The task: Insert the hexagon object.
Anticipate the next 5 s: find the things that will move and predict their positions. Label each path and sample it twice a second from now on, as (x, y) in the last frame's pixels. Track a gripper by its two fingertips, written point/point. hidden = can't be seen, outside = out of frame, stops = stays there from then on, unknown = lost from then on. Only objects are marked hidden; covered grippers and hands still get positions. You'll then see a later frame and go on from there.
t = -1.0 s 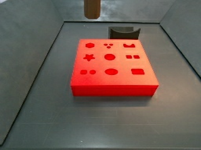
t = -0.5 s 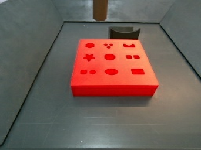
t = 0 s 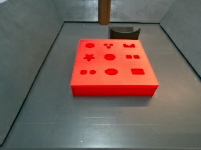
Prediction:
brown hexagonal peg: (104, 6) (101, 13) (100, 19) (95, 25) (89, 31) (89, 31) (91, 31) (91, 32) (89, 32) (87, 33) (87, 38)
gripper: outside (107, 9)/(95, 10) (106, 12)/(95, 15) (98, 22)/(88, 24) (93, 24)/(83, 27) (94, 25)/(84, 28) (96, 26)/(86, 29) (94, 26)/(85, 29) (93, 27)/(83, 30) (91, 28)/(82, 31) (91, 33)/(82, 36)

